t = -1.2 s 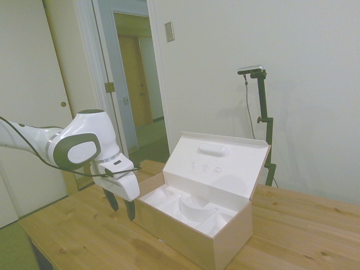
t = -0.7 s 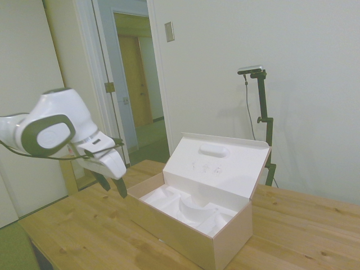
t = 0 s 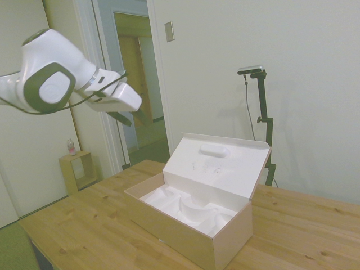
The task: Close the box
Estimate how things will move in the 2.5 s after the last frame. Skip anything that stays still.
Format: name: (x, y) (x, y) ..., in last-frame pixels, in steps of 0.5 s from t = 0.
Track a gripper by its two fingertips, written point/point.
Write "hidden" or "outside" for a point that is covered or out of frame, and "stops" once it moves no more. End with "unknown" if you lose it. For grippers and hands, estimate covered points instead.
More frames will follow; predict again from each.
gripper: (148, 124)/(132, 124) (177, 102)/(160, 105) (202, 107)/(185, 109) (220, 119)/(203, 119) (234, 142)/(217, 140) (225, 143)/(208, 139)

